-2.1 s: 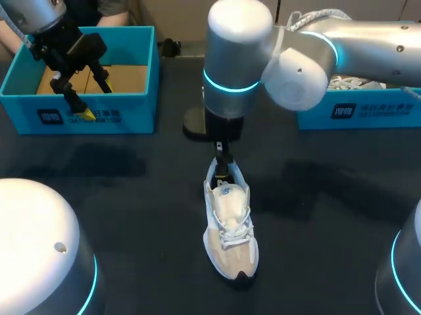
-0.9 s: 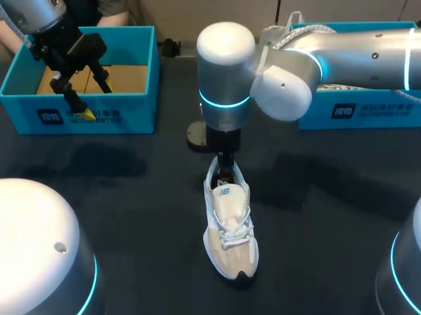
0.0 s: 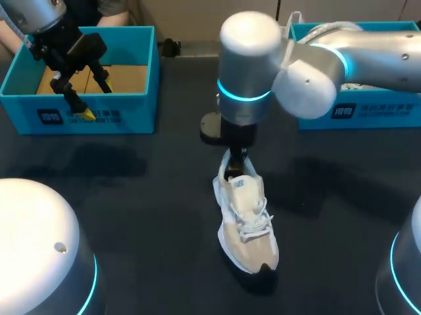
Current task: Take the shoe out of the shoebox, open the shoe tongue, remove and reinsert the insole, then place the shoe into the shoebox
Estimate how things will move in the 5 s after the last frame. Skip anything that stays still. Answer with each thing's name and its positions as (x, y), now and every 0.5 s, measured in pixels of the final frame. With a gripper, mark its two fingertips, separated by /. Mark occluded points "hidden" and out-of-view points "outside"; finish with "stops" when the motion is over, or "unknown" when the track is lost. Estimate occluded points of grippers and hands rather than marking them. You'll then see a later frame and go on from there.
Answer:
white and beige sneaker: (246, 215) (270, 198) (292, 179) (321, 142) (332, 121) (360, 90) (370, 67) (375, 46) (384, 17) (383, 7) (381, 8)
robot's left gripper: (108, 94)/(93, 119) (108, 94)/(93, 119) (88, 77)/(83, 101) (42, 59)/(52, 79) (33, 64)/(54, 80) (1, 66)/(31, 72) outside/(22, 74) stops
robot's right gripper: (235, 168)/(235, 163) (262, 146)/(262, 141) (283, 134)/(284, 128) (317, 92)/(318, 87) (328, 81)/(329, 75) (365, 43)/(367, 38) (373, 25)/(375, 20) (384, 7)/(386, 1) outside outside outside

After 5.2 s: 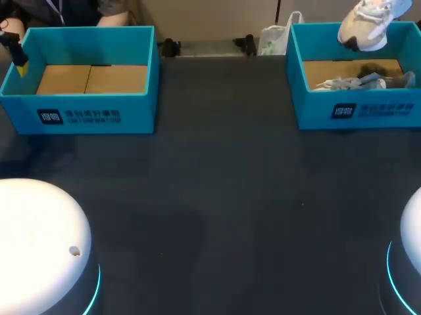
white and beige sneaker: (380, 9) (374, 7) (373, 8) (369, 13) (366, 20) (362, 29) (360, 37) (360, 42) (359, 46) (359, 51) (360, 54)
robot's right gripper: outside outside outside (416, 2)/outside (410, 20)/(415, 19) (406, 27)/(412, 26) (404, 34)/(410, 33) (408, 40)/(414, 40) (401, 45)/(407, 44) (403, 51)/(408, 51) (403, 55)/(409, 55)

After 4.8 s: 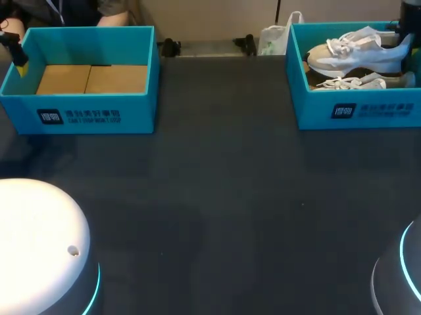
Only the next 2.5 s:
white and beige sneaker: (360, 53) (359, 55) (356, 58) (354, 58) stops
robot's right gripper: (404, 54)/(410, 54) (402, 56)/(408, 56) (399, 60)/(404, 60) (395, 63)/(400, 63) (392, 65)/(400, 65) (385, 56)/(408, 56)

